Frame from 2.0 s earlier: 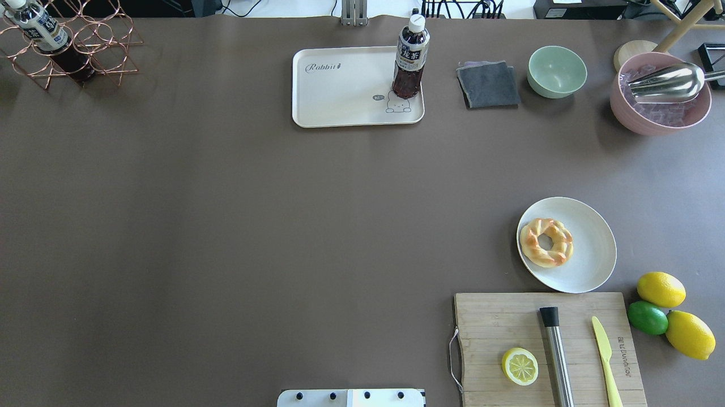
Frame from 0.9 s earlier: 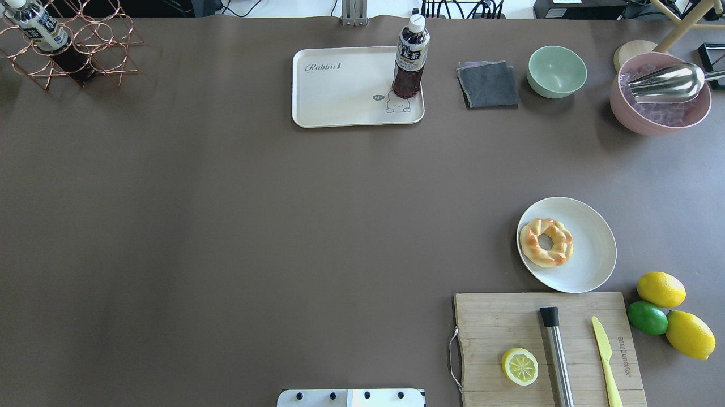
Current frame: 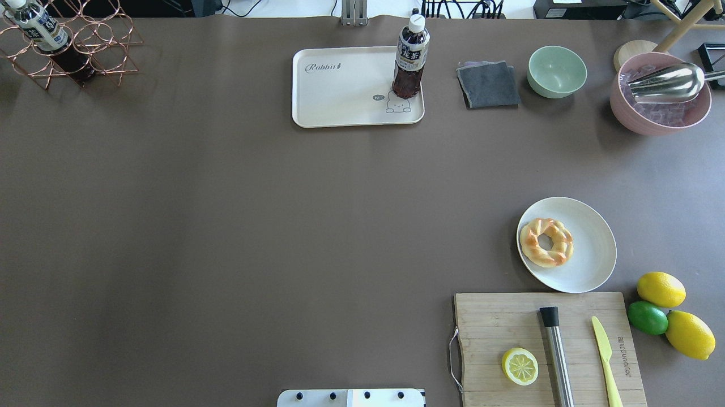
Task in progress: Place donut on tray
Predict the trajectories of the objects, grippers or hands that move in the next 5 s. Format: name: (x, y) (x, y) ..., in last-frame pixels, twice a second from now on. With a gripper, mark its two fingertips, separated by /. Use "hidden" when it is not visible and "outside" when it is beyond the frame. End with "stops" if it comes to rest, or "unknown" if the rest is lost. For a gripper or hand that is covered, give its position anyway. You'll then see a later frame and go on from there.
white round plate: (566, 244) (566, 244) (566, 244) (566, 244) (566, 244) (566, 244) (566, 244) (566, 243) (555, 238) (526, 227) (448, 196)
golden twisted donut: (546, 242) (546, 242) (546, 242) (546, 242) (546, 242) (546, 242) (546, 242) (546, 239) (536, 232) (509, 222) (435, 191)
robot's right gripper: outside outside (670, 153)/(712, 146) (623, 186)/(662, 187) (592, 217)/(630, 220) (592, 233)/(619, 237) (595, 239)/(613, 242) (598, 242)/(614, 244) (602, 244)/(603, 244) (561, 227)/(562, 227) (473, 189)/(474, 189)

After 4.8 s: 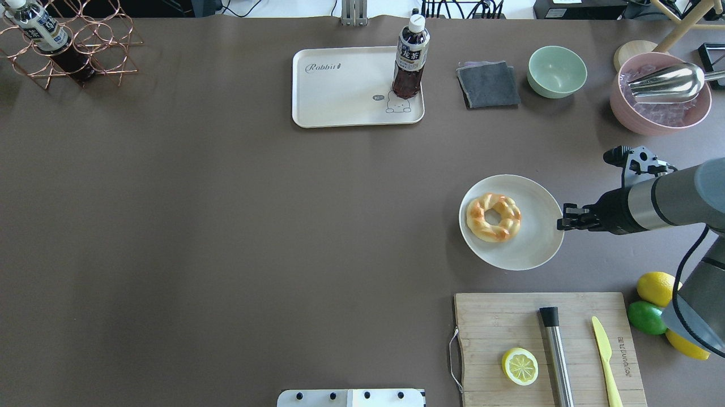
white round plate: (511, 222) (377, 167) (275, 158) (189, 166) (150, 182) (139, 181) (141, 178) (143, 172) (145, 171) (146, 171) (153, 175)
golden twisted donut: (494, 217) (368, 162) (272, 150) (211, 145) hidden hidden hidden hidden hidden hidden (154, 167)
robot's left gripper: outside outside (1, 145)/(35, 140) (32, 153)/(66, 148) (68, 165)/(104, 160) (78, 170)/(114, 165) (81, 170)/(113, 168) (91, 173)/(107, 172) (95, 173)/(105, 172) (101, 172)/(102, 172) (110, 171)/(111, 171)
robot's right gripper: (518, 206)/(519, 207) (415, 177)/(416, 178) (306, 170)/(308, 170) (235, 188)/(236, 189) (199, 199)/(201, 200) (196, 199)/(198, 199) (199, 191)/(200, 191) (201, 186)/(202, 187) (201, 186)/(202, 187) (204, 184)/(207, 186) (208, 165)/(247, 184)

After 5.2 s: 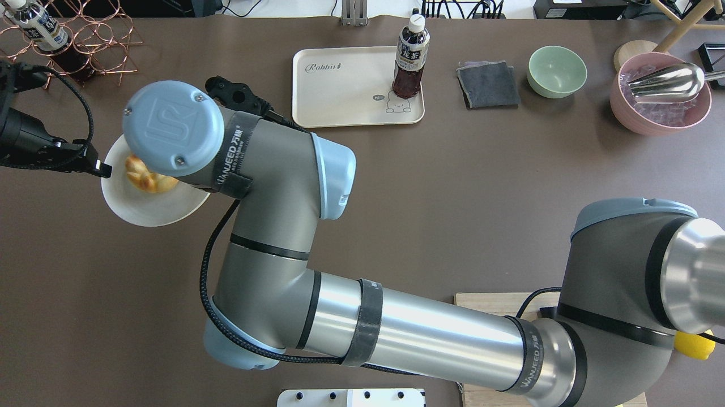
white round plate: (155, 176) (224, 109) (279, 77) (321, 75) (343, 78) stops
golden twisted donut: (154, 167) (218, 105) (270, 76) (312, 75) (334, 79) stops
robot's left gripper: (119, 164)/(120, 164) (175, 123)/(176, 122) (243, 90)/(244, 90) (285, 90)/(286, 89) (307, 95)/(309, 95) (280, 93)/(308, 79) (174, 97)/(215, 85) (6, 95)/(56, 98) outside outside outside
robot's right gripper: (229, 158)/(278, 181) (361, 137)/(408, 148) (468, 119)/(513, 119) (583, 116)/(625, 108) (651, 129)/(691, 117) (667, 135)/(708, 123) outside outside outside stops

